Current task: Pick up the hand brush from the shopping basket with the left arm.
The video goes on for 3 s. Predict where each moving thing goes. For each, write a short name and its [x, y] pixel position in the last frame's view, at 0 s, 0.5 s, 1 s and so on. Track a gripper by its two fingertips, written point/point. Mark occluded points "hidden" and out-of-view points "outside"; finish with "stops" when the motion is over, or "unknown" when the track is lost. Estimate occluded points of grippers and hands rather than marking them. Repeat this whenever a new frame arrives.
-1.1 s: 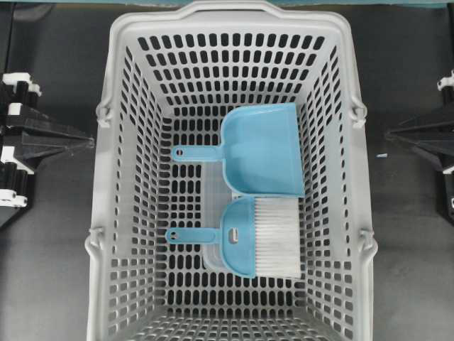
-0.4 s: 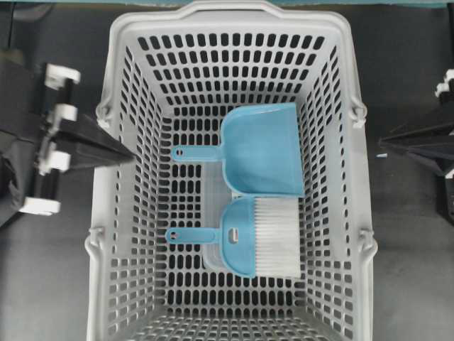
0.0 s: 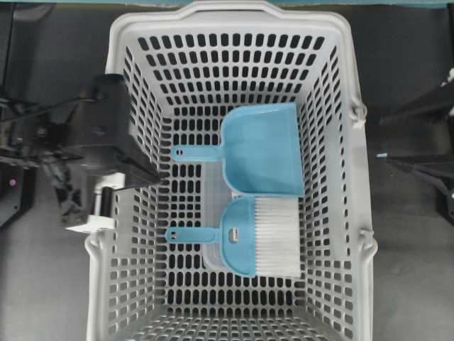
robot's left gripper: [164, 179]/[164, 184] [189, 178]/[184, 235] [197, 204]/[195, 257] [192, 214]/[190, 262] [196, 217]/[194, 263] [194, 234]/[193, 249] [203, 235]/[201, 252]
robot's right gripper: [401, 170]/[396, 116] [406, 172]/[400, 112] [409, 174]/[403, 114] stops

